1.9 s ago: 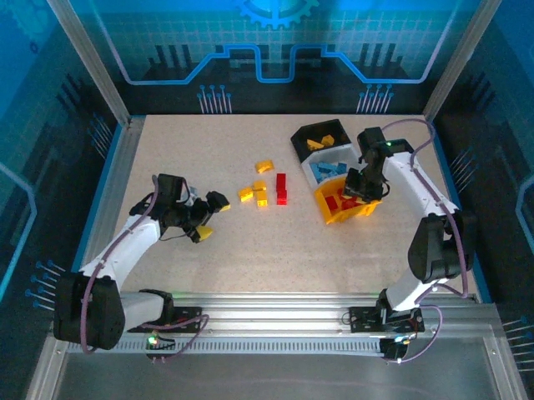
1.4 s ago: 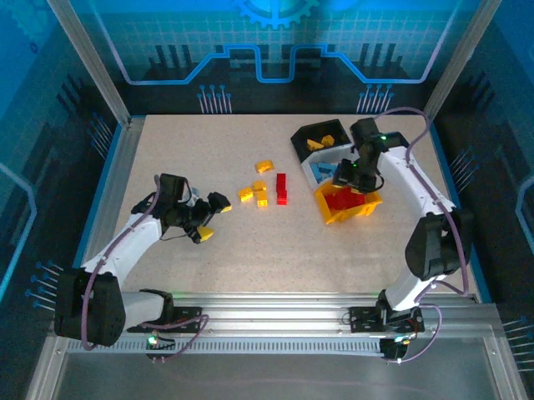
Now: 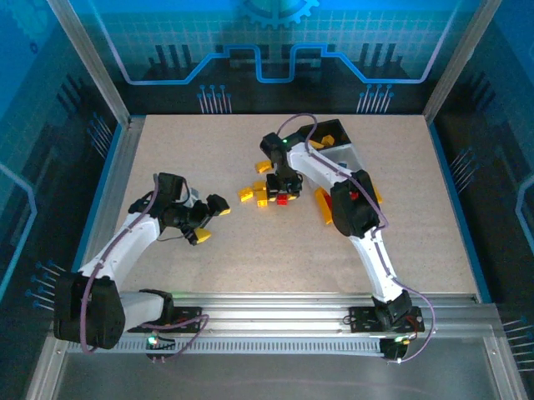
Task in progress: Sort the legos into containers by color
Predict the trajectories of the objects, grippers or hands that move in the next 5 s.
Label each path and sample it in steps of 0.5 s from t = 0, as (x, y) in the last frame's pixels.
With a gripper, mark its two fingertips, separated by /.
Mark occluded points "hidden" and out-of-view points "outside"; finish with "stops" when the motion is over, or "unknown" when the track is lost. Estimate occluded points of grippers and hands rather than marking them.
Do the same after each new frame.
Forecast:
red lego brick: (282, 198) (284, 197) (286, 196) (320, 177) (343, 191) (351, 199) (348, 196) (347, 196) hidden hidden hidden
robot's left gripper: (210, 232)/(228, 212) (207, 234)/(225, 213) (207, 233)/(225, 212) (209, 230)/(226, 209) (210, 232)/(227, 210) (211, 229)/(228, 208) (211, 229)/(228, 208) (209, 229)/(226, 208) (205, 235)/(223, 214) (202, 242)/(220, 220) (202, 242)/(220, 221)
robot's right gripper: (274, 199)/(288, 199) (277, 203)/(287, 203) (280, 202)/(288, 202) (304, 171)/(311, 172) (348, 200)/(355, 202) (344, 198)/(357, 202) (330, 173)/(344, 176) (290, 171)/(305, 172) (276, 180)/(294, 180) (276, 185)/(288, 185) (277, 181)/(285, 181)

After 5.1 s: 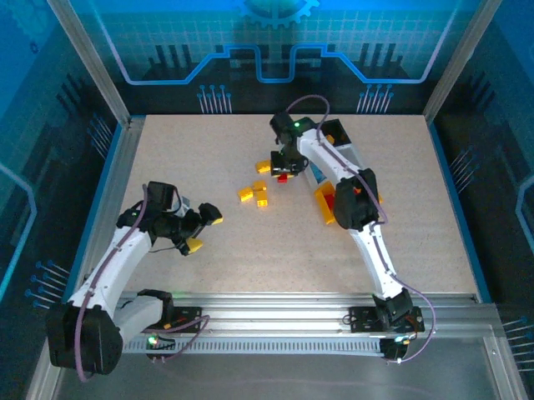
long red lego brick: (282, 175) (325, 140) (335, 159) (336, 162) (355, 198) (352, 195) hidden hidden hidden hidden hidden
robot's left gripper: (202, 242)/(221, 221) (205, 235)/(222, 214) (215, 236)/(234, 216) (217, 234)/(236, 214) (227, 226)/(247, 207) (233, 223)/(253, 206) (224, 225)/(244, 206) (211, 237)/(231, 218) (207, 241)/(227, 221) (211, 233)/(231, 213) (207, 234)/(227, 215)
robot's right gripper: (277, 175)/(285, 176) (318, 137)/(326, 140) (328, 158)/(337, 161) (330, 160)/(339, 163) (349, 194)/(362, 198) (346, 187)/(361, 192) (278, 192)/(293, 193) (255, 198)/(270, 199) (261, 207)/(275, 207) (261, 207)/(278, 206) (249, 198)/(266, 196)

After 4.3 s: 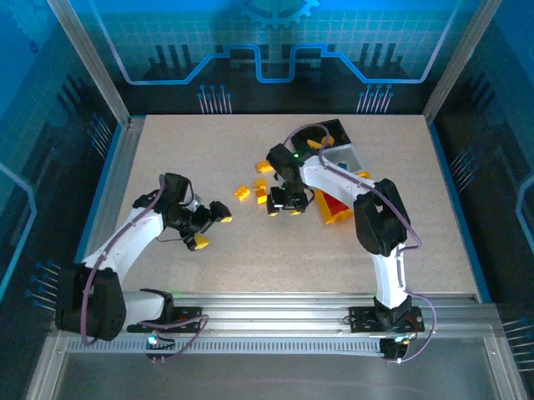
yellow lego brick: (261, 196) (261, 196) (261, 196) (273, 190) (316, 167) (330, 151) (326, 138) (324, 142) stops
robot's left gripper: (209, 240)/(229, 220) (210, 232)/(230, 213) (204, 236)/(224, 216) (205, 234)/(224, 214) (215, 225)/(235, 207) (214, 226)/(236, 208) (214, 219)/(236, 202) (222, 200)/(248, 194) (227, 190)/(252, 194) (236, 195)/(249, 198) (241, 202)/(251, 202)
robot's right gripper: (274, 214)/(290, 214) (250, 201)/(267, 199) (253, 197)/(266, 195) (268, 190)/(276, 190) (323, 156)/(331, 158) (331, 152)/(338, 156) (321, 131)/(332, 138) (327, 148)/(340, 157) (329, 186)/(341, 193) (327, 185)/(337, 191) (327, 192)/(338, 198)

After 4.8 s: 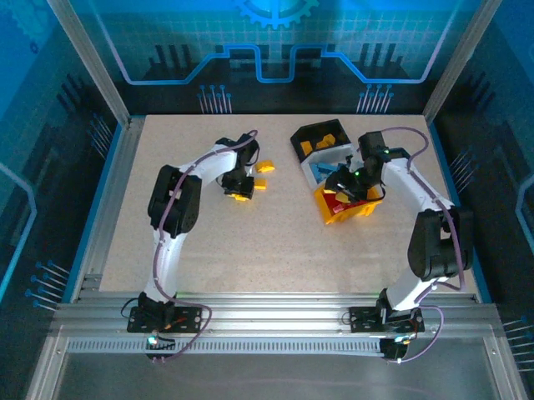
yellow lego brick: (240, 195) (266, 176) (291, 157) (311, 142) stops
robot's left gripper: (236, 197)/(246, 199) (260, 173)/(267, 169) (302, 141)/(305, 133) (312, 147)/(316, 130) (305, 157)/(313, 139) (257, 170)/(277, 164) (246, 183)/(265, 183) (247, 185)/(265, 185) (249, 186)/(262, 186) (253, 187)/(263, 187) (266, 191)/(275, 185)
robot's right gripper: (326, 191)/(336, 197) (330, 205)/(341, 212) (337, 209)/(347, 216) (338, 211)/(348, 219) (334, 211)/(344, 218) (307, 206)/(319, 212) (311, 209)/(323, 214) (312, 212)/(324, 216) (311, 213)/(323, 217) (311, 212)/(323, 216) (302, 196)/(314, 201)

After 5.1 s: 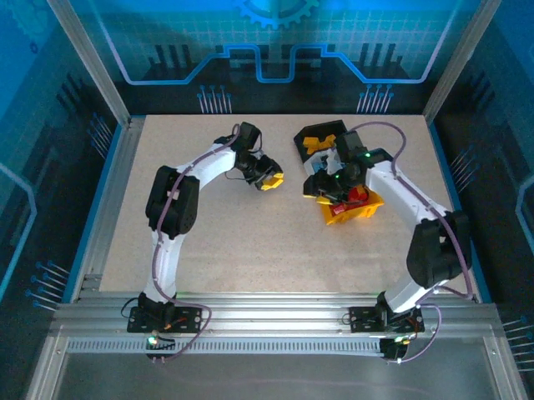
yellow lego brick: (272, 182) (301, 156) (329, 140) (328, 142) hidden hidden hidden hidden hidden (328, 143) (328, 143)
curved yellow lego brick: hidden hidden (264, 167) (264, 167) (264, 167) (264, 167) (266, 174) (267, 182) (269, 190) stops
robot's left gripper: (272, 185)/(280, 178) (307, 145)/(311, 134) (321, 144)/(323, 124) (316, 147)/(320, 126) (268, 149)/(280, 128) (223, 205)/(244, 187) (214, 220)/(237, 203) (211, 222)/(233, 205) (214, 212)/(236, 196) (197, 220)/(221, 203) (194, 222)/(217, 205)
robot's right gripper: (305, 195)/(316, 200) (339, 210)/(350, 217) (340, 215)/(351, 223) (336, 212)/(347, 220) (300, 183)/(314, 190) (257, 150)/(267, 156) (250, 155)/(260, 160) (261, 190)/(273, 194) (258, 198)/(277, 186) (258, 202)/(267, 182) (269, 196)/(278, 180)

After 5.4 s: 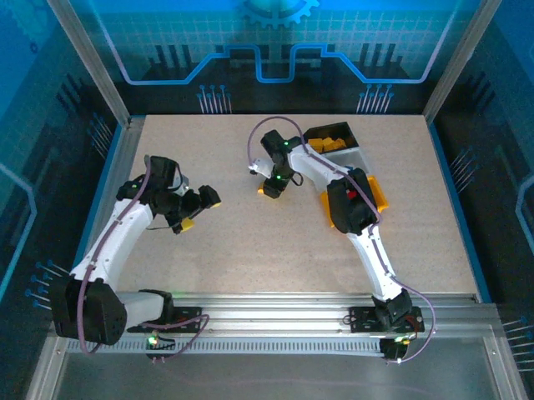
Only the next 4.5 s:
curved yellow lego brick: (266, 190) (279, 165) (311, 141) (333, 127) (336, 126) (337, 128) (336, 135) (336, 142) stops
robot's left gripper: (194, 222)/(217, 204) (195, 225)/(218, 207) (196, 225)/(218, 206) (197, 223)/(219, 204) (198, 220)/(220, 201) (199, 219)/(220, 200) (198, 219)/(220, 200) (198, 218)/(219, 198) (193, 213)/(213, 193) (187, 211)/(209, 192)
robot's right gripper: (270, 195)/(275, 186) (276, 182)/(280, 178) (319, 141)/(325, 140) (329, 136)/(337, 136) (333, 136)/(341, 136) (331, 131)/(344, 131) (330, 132)/(345, 132) (330, 132)/(345, 132) (333, 145)/(349, 144) (348, 176)/(367, 174)

